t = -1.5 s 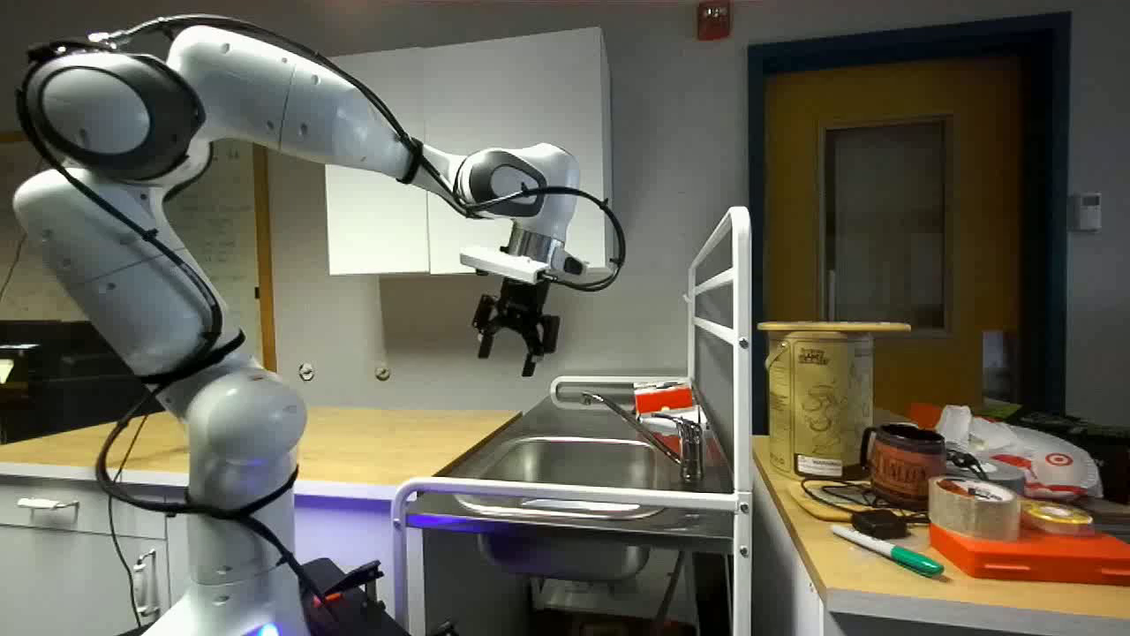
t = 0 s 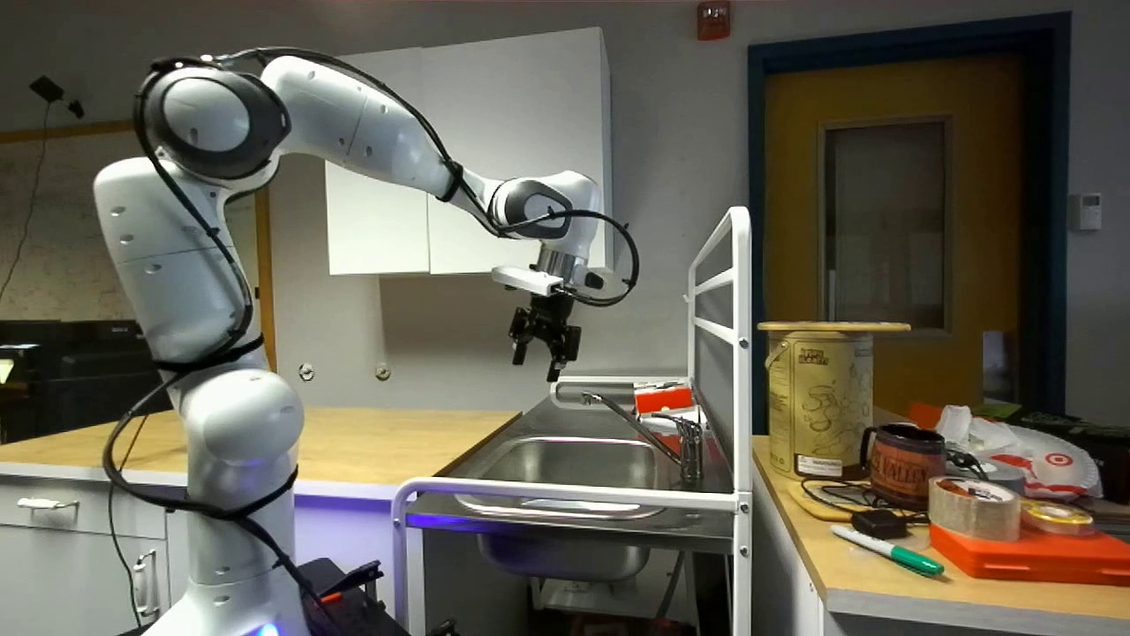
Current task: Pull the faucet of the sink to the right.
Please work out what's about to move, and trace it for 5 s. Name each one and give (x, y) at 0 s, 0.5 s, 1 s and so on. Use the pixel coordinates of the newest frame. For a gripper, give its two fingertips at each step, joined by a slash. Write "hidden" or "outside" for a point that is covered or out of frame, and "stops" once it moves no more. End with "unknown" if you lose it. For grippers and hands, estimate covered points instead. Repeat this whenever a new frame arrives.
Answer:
gripper: (551, 381)/(519, 365) (584, 379)/(563, 367) (616, 380)/(605, 369) (608, 387)/(605, 378) (585, 382)/(586, 374) (594, 393)/(599, 386) (591, 412)/(598, 406) (589, 422)/(593, 419) (595, 422)/(596, 422) (604, 428)/(605, 427) (611, 435)/(612, 434)

